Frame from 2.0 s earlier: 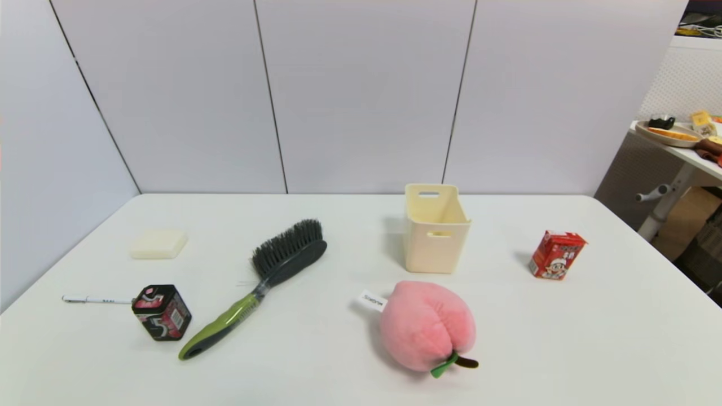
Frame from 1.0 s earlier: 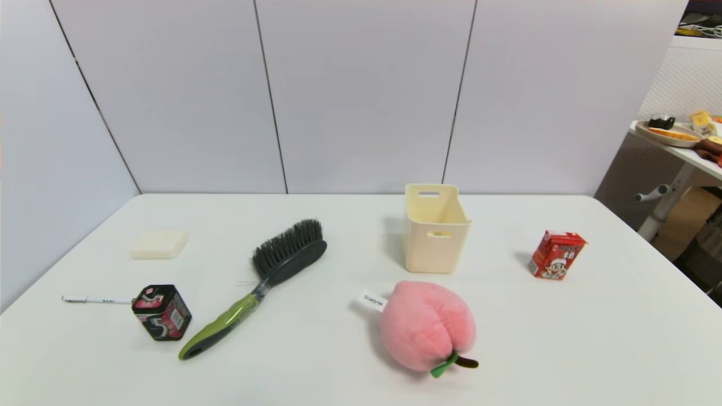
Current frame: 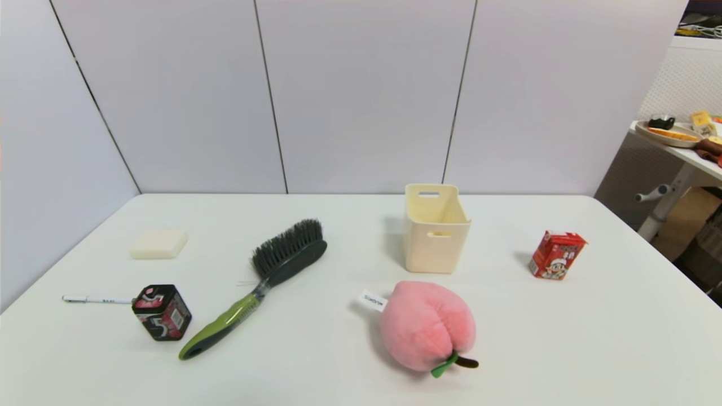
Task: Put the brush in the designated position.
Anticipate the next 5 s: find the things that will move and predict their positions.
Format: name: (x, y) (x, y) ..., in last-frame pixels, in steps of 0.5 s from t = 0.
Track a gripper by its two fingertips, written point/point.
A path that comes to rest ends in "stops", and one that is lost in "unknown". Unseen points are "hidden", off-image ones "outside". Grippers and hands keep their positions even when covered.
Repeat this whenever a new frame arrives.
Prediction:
brush with green handle: (266, 281) (266, 281) (266, 281) (266, 281) (266, 281) (266, 281) (266, 281) (267, 280) (270, 274) (278, 249) (314, 201)
robot's left gripper: outside outside/(67, 293) (179, 180)/(220, 223) (228, 237)/(262, 274) (245, 255)/(280, 288) (257, 261)/(292, 291) (249, 258)/(287, 284) (254, 264)/(290, 284) (264, 271)/(279, 279) (270, 262)/(276, 265) (308, 216)/(314, 219)

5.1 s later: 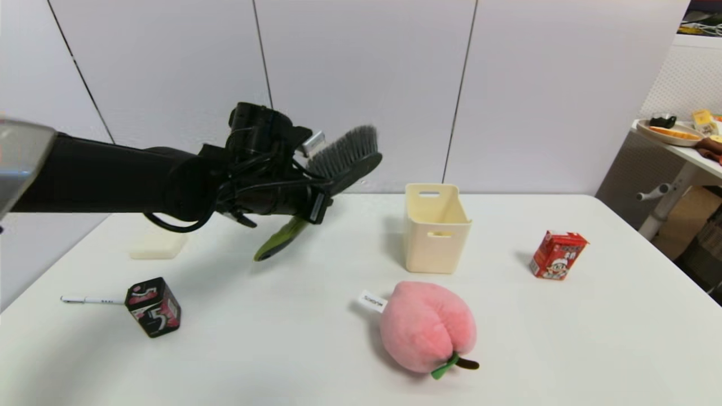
brush with green handle: (329, 183) (381, 134) (389, 143) (400, 155) (420, 175) (451, 206) stops
robot's left gripper: (323, 198)/(329, 201) (375, 149)/(380, 151) (390, 158)/(395, 160) (399, 173)/(404, 176) (390, 171)/(408, 180) (377, 158)/(407, 172) (333, 142)/(366, 164) (221, 184)/(264, 217) (63, 260)/(138, 296) outside outside

